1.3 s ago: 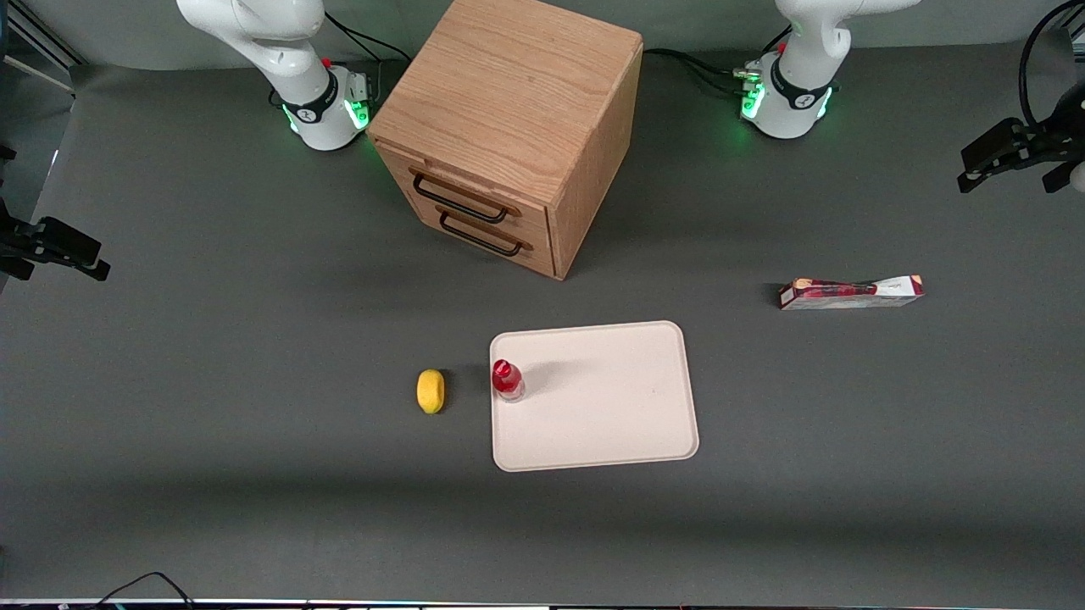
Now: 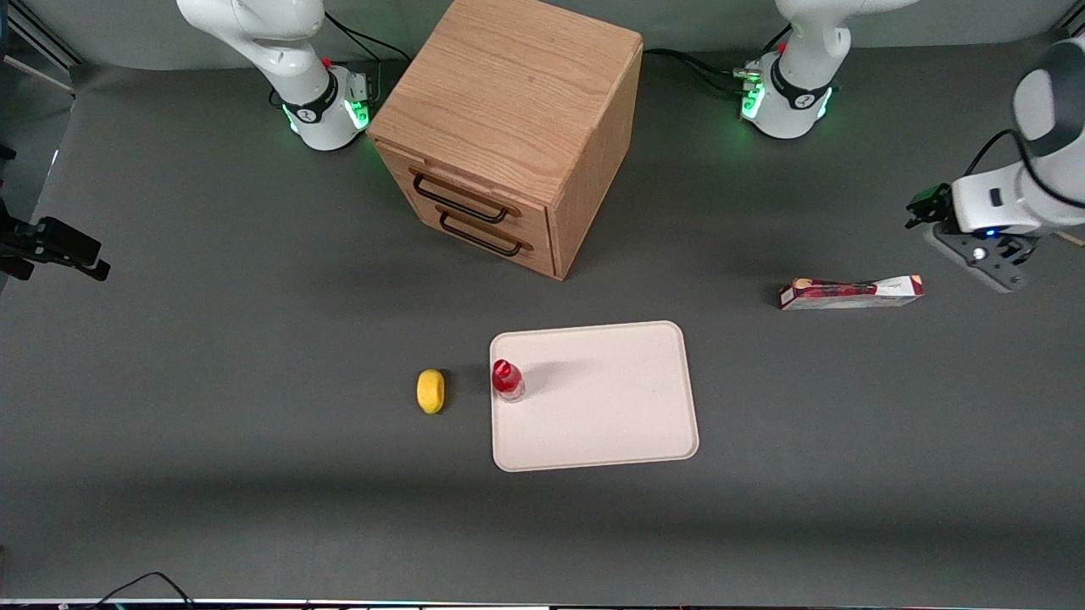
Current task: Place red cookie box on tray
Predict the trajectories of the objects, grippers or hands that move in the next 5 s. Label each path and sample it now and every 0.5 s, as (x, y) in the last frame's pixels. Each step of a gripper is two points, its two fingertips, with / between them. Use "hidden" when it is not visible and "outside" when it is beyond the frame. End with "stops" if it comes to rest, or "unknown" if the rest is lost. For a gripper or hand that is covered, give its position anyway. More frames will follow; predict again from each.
red cookie box: (851, 293) (851, 293) (851, 294) (850, 295) (849, 297) (863, 296) (835, 297) (762, 346) (699, 395) (680, 401) (674, 396)
gripper: (912, 224)/(961, 259) (878, 246)/(905, 289) (857, 262)/(875, 304) (850, 277)/(861, 304) (851, 291)/(852, 293) (874, 288)/(876, 290) (854, 286)/(856, 287) (760, 339)/(763, 339) (698, 402)/(700, 402) (679, 401)/(681, 401) (677, 396)/(679, 396)

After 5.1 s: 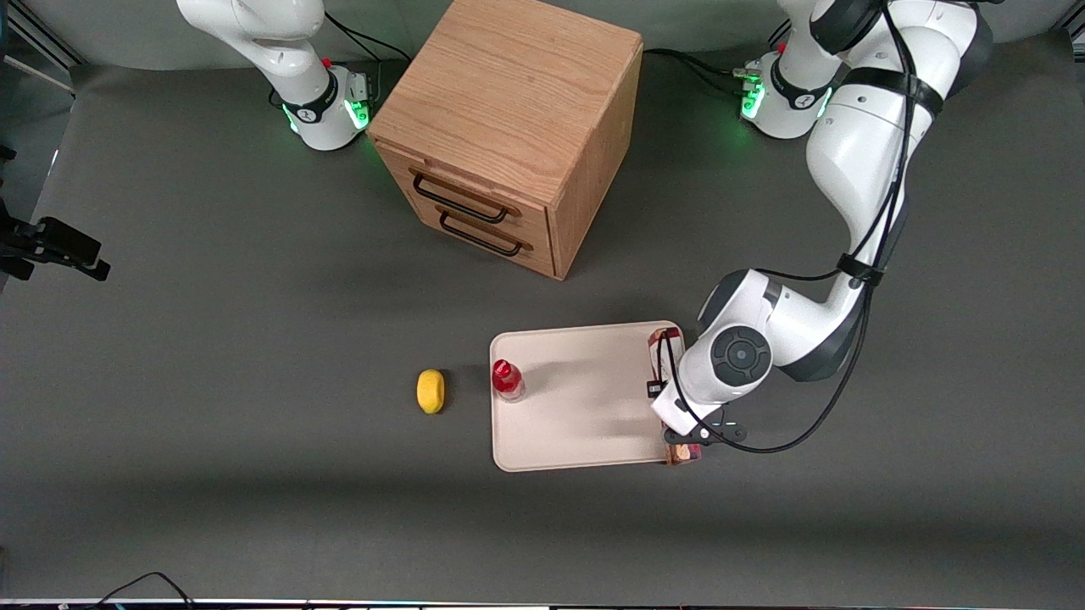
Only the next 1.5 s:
gripper: (675, 394)/(678, 394) (668, 401)/(703, 399) (774, 365)/(834, 355) (914, 274)/(989, 268)

